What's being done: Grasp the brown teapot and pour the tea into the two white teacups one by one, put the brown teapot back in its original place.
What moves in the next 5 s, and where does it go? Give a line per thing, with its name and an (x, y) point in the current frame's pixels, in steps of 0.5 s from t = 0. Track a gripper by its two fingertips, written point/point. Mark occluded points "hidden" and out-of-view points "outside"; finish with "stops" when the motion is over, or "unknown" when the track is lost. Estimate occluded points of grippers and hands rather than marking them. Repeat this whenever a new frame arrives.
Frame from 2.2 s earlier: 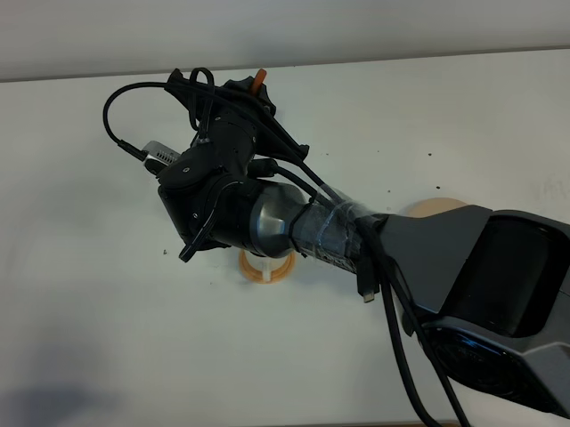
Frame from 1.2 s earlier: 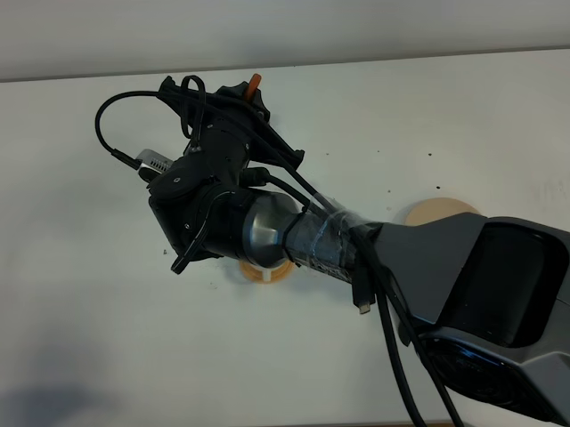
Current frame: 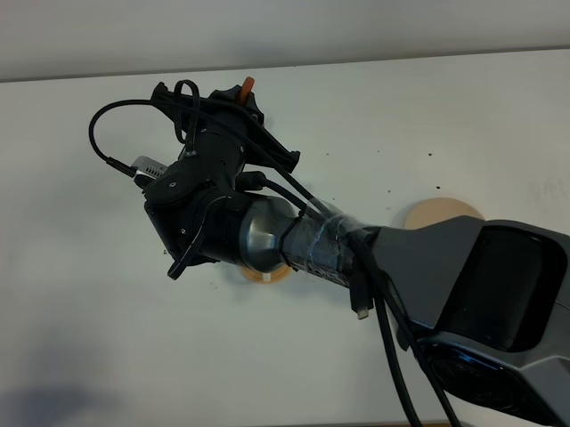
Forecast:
brown teapot: (230, 136) (229, 135) (227, 133) hidden hidden hidden (285, 182) (320, 145) (382, 135) (435, 192) (437, 219)
black robot gripper: (235, 98)/(249, 102) (233, 96)/(247, 100) (231, 94)/(245, 98) (239, 104)/(253, 108) (251, 118)/(263, 121) (270, 138)/(280, 139) (302, 170)/(312, 165) (350, 159)/(362, 153) (411, 165)/(424, 158) (460, 226)/(474, 219) (461, 250)/(475, 243)

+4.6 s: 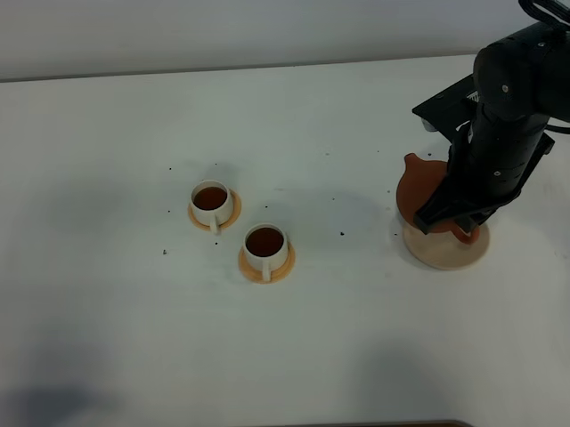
brown teapot: (434, 197) (438, 224) (441, 220) (443, 220) (445, 221) (447, 222) stops
black robot gripper: (458, 230)/(472, 223) (462, 255)/(476, 248) (464, 252)/(478, 245) (466, 252)/(480, 245) (468, 253)/(482, 245) (468, 256)/(488, 252) (468, 260)/(496, 264) outside outside outside outside

